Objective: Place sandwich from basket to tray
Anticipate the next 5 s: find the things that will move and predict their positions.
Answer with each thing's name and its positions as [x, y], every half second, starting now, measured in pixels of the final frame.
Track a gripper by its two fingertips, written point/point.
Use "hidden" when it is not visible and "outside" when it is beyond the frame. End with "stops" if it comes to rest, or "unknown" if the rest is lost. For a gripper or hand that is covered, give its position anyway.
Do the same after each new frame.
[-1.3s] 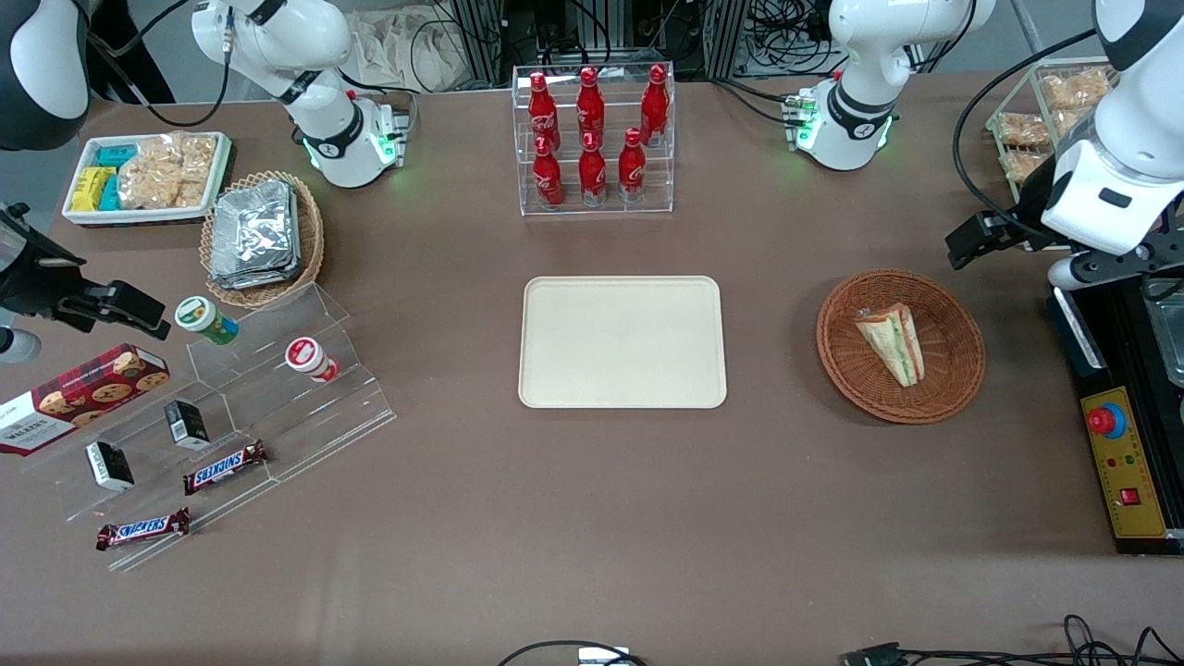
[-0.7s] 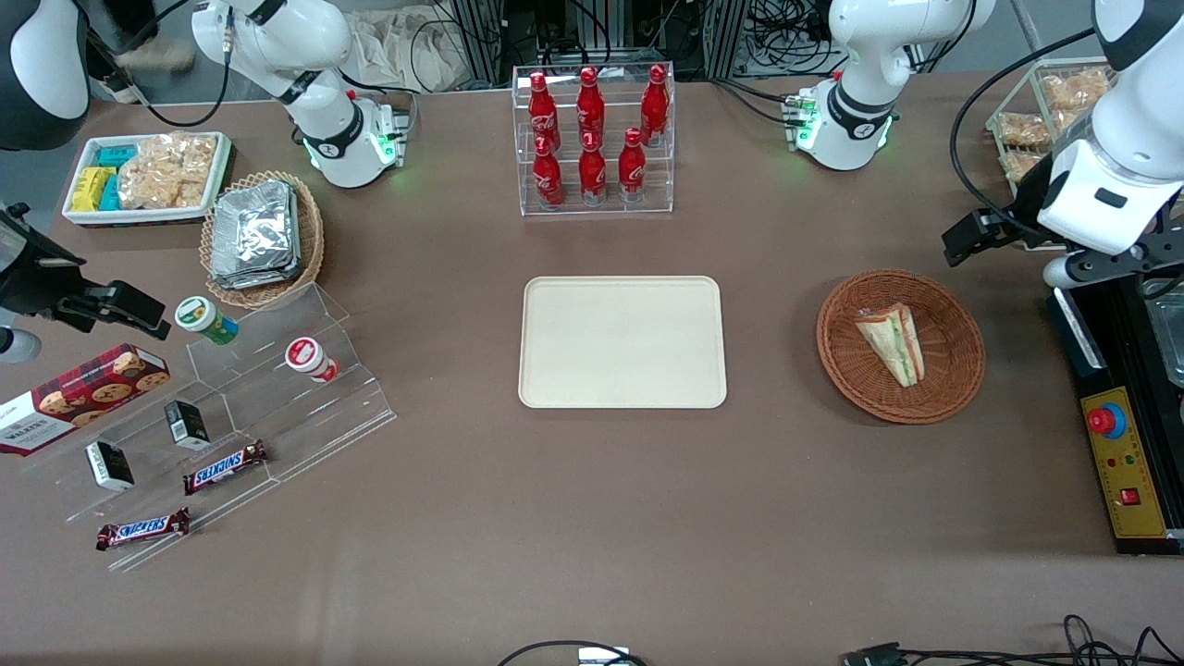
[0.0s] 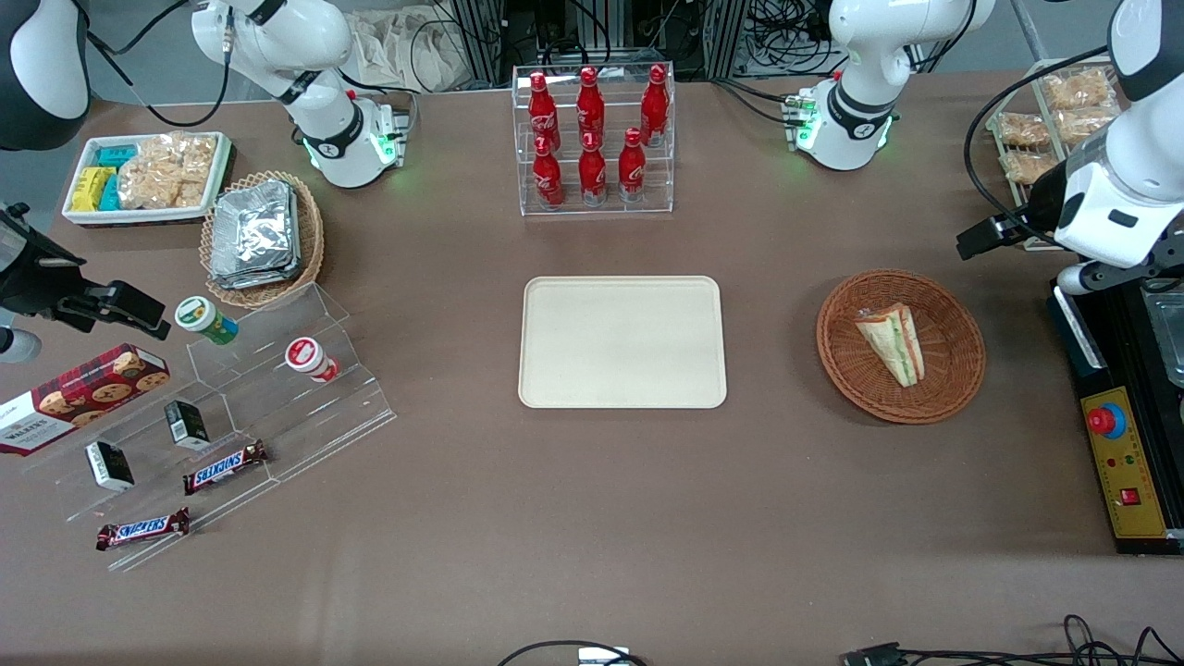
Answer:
triangular sandwich: [894, 342] [894, 342] [894, 342] [894, 342] [894, 342] [894, 342] [895, 342] [902, 339] [945, 303] [996, 248] [1006, 240]
gripper: [965, 252]/[1031, 228] [939, 256]/[993, 221] [925, 270]/[974, 238] [907, 313]/[951, 286] [887, 337]/[927, 312] [884, 339]/[922, 316] [893, 335]/[907, 326] [898, 333]/[905, 329] [940, 295]/[950, 291] [999, 231]/[1011, 226] [1009, 223]/[1022, 219]

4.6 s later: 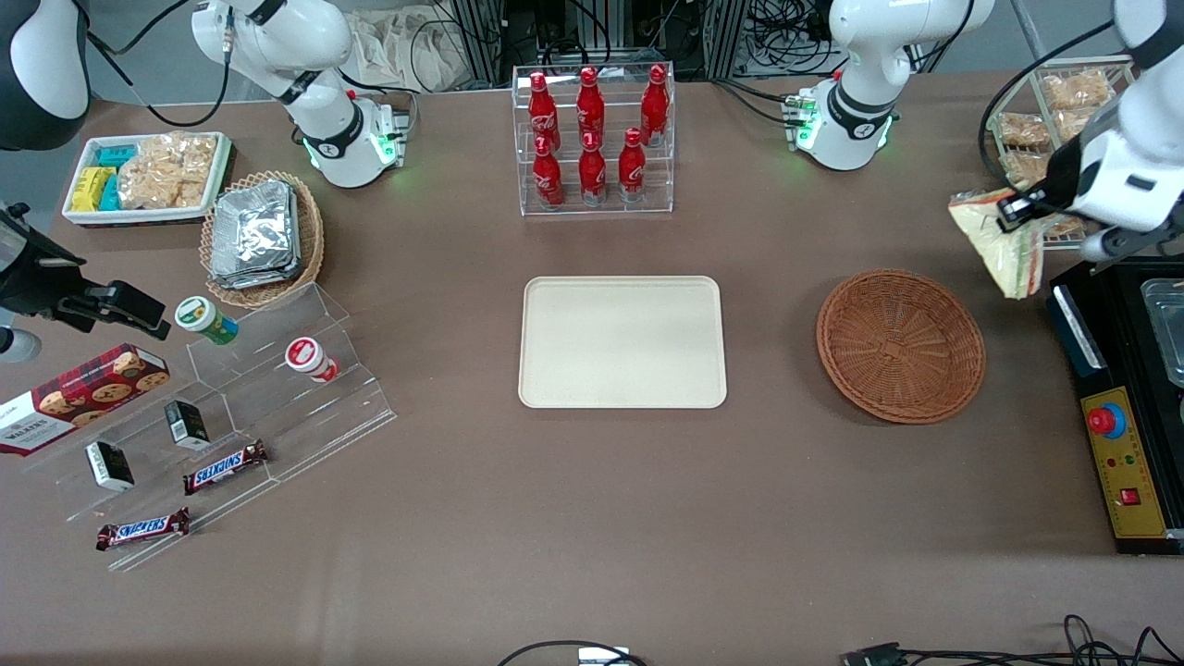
triangular sandwich: [1003, 240] [998, 242] [901, 255] hidden hidden [701, 337] stops
gripper: [1005, 224]/[1017, 220] [1001, 224]/[1014, 221] [883, 236]/[897, 235] [775, 268]/[788, 267] [730, 304]/[742, 303] [705, 319]/[715, 319] [698, 328]/[708, 328] [694, 332]/[713, 331] [684, 339]/[735, 334] [735, 323]/[796, 307] [902, 287]/[975, 274]

